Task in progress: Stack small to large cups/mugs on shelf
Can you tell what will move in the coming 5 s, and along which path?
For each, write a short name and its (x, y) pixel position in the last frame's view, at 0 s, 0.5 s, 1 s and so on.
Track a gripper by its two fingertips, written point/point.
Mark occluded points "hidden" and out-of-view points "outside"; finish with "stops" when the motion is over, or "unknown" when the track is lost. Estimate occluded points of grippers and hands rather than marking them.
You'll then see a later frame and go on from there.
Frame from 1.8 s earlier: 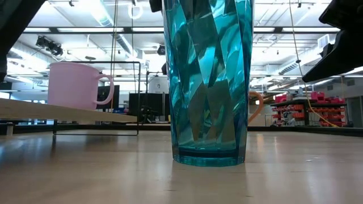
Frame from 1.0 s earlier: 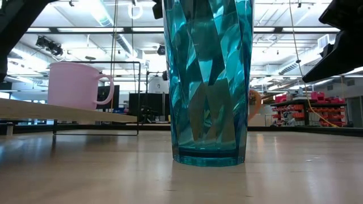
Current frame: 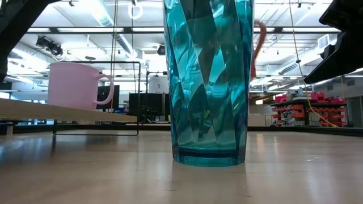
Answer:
orange faceted mug: (218, 52) (211, 37) (203, 21) (196, 6) (196, 1) hidden hidden (106, 12) (67, 29) (38, 41) (34, 50)
robot's left gripper: (215, 54)/(216, 53) (178, 37)/(179, 36) (172, 21)/(173, 20) outside (170, 6)/(172, 5) outside (130, 4)/(131, 4) (88, 2)/(90, 1) (48, 19)/(49, 18) (24, 35)/(26, 34) (21, 49)/(23, 49)
robot's right gripper: (309, 81)/(306, 83) (314, 101)/(312, 101) (317, 97)/(314, 98) (321, 95)/(317, 96) (334, 88)/(328, 90) stops

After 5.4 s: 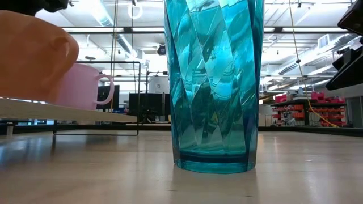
orange faceted mug: (31, 57) (24, 62) stops
robot's left gripper: (20, 49)/(22, 48) (1, 54)/(4, 54) (0, 53)/(4, 53) outside/(6, 52) (28, 29)/(37, 25) outside outside outside outside outside outside
robot's right gripper: (334, 86)/(328, 89) (334, 85)/(329, 88) (334, 84)/(329, 87) (335, 84)/(329, 87) (335, 84)/(329, 87) (335, 83)/(329, 87) (337, 84)/(331, 88) (338, 84)/(332, 88) (349, 75)/(340, 80) (338, 33)/(323, 44) (322, 40)/(301, 50)

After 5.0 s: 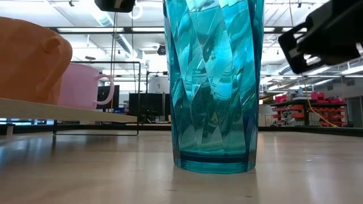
tall teal faceted tumbler: (214, 75) (188, 75) (156, 74) (155, 74) (154, 74) (154, 74) (153, 74) (153, 74) (153, 74) (153, 74) (154, 69)
robot's left gripper: outside outside outside outside outside outside outside outside (132, 27)/(139, 20) (134, 31)/(140, 23) (139, 39)/(145, 34)
robot's right gripper: (322, 40)/(301, 50) (251, 67)/(241, 73) (208, 60)/(204, 65) (209, 66)/(205, 70) (231, 48)/(225, 54) (264, 36)/(258, 41) (281, 93)/(277, 94) (281, 92)/(276, 94) (279, 92)/(275, 94) stops

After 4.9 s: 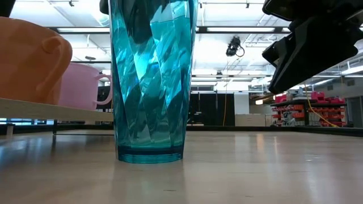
tall teal faceted tumbler: (153, 74) (162, 49) (165, 24) (163, 0) hidden hidden hidden hidden hidden hidden hidden
robot's left gripper: (139, 40)/(146, 34) (141, 35)/(142, 34) outside outside outside outside outside outside outside outside outside
robot's right gripper: (278, 91)/(274, 93) (278, 91)/(274, 93) (279, 92)/(275, 94) (286, 105)/(282, 105) stops

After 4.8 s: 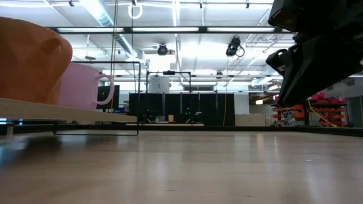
robot's right gripper: (287, 106)/(282, 106) (287, 106)/(282, 106) (287, 106)/(282, 106) (287, 105)/(282, 106) (287, 105)/(282, 106) (287, 105)/(282, 106) (276, 86)/(271, 87) outside outside outside outside

